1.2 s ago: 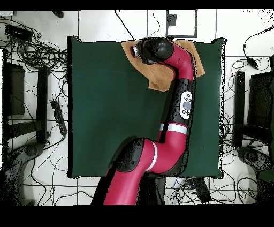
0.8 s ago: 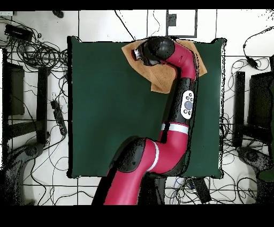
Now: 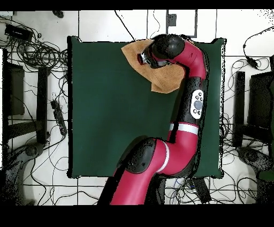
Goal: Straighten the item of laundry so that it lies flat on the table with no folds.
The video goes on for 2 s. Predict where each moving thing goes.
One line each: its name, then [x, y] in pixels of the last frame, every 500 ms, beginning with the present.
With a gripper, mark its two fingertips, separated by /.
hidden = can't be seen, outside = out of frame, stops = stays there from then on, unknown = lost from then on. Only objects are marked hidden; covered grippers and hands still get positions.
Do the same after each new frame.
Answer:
gripper: [143, 60]/[143, 60] [148, 67]/[148, 67] [165, 75]/[165, 75] [175, 79]/[175, 79] [175, 77]/[175, 77]

